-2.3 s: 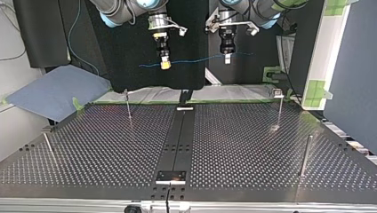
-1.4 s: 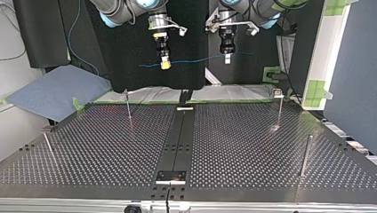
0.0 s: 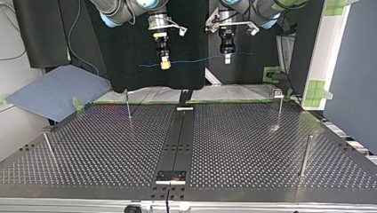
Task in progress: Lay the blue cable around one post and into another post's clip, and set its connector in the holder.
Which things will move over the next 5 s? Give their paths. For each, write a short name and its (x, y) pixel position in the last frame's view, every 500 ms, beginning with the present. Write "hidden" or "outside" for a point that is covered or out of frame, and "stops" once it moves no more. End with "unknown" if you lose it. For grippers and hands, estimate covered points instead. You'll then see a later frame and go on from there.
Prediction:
blue cable: (197, 61) (197, 61) (197, 61) (197, 61) (197, 61) (198, 59) (199, 57) (199, 56) (199, 60) (201, 68) (205, 78)
robot's left gripper: (227, 62) (227, 62) (227, 62) (227, 62) (225, 62) (225, 59) (225, 59) (225, 60) (220, 65) (223, 73) (231, 80)
robot's right gripper: (166, 64) (166, 64) (166, 64) (166, 64) (166, 64) (166, 64) (171, 59) (172, 54) (168, 60) (168, 68) (169, 83)

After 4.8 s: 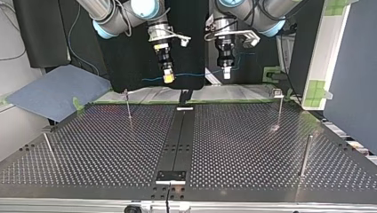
blue cable: (204, 75) (207, 84) (216, 92) (226, 95) (237, 99) (248, 106) (260, 113) (269, 122) (269, 132) (266, 141) (262, 142)
robot's left gripper: (226, 77) (240, 85) (258, 91) (269, 96) (290, 111) (324, 122) (355, 133) (358, 150) (354, 156) (353, 165) (348, 165)
robot's right gripper: (169, 77) (169, 91) (175, 102) (187, 101) (195, 103) (198, 107) (204, 112) (206, 122) (207, 132) (202, 142) (202, 142)

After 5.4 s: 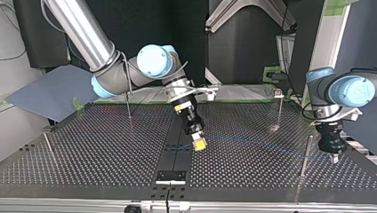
blue cable: (259, 142) (255, 140) (251, 138) (246, 136) (238, 134) (229, 132) (222, 127) (217, 119) (213, 110) (211, 106) (209, 105)
robot's left gripper: (335, 161) (329, 157) (312, 150) (305, 141) (296, 139) stops
robot's right gripper: (200, 141) (197, 136) (195, 128) (185, 122) (170, 118) (152, 112) (137, 103) (129, 86) (122, 67) (117, 63) (109, 68)

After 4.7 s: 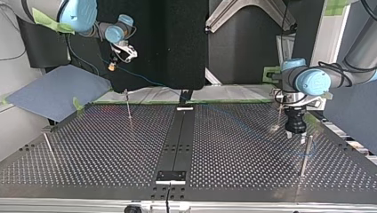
robot's right gripper: (114, 66) (107, 66) (107, 66) (114, 65) (112, 65) (110, 65) (103, 78) (95, 88) (94, 93) (94, 88) (97, 84)

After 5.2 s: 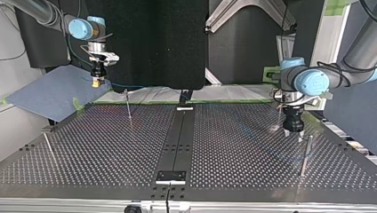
robot's left gripper: (293, 137) (291, 135) (291, 128) (288, 127) (289, 126) (284, 119) (288, 109) (293, 93) (305, 104) (332, 117) (363, 132)

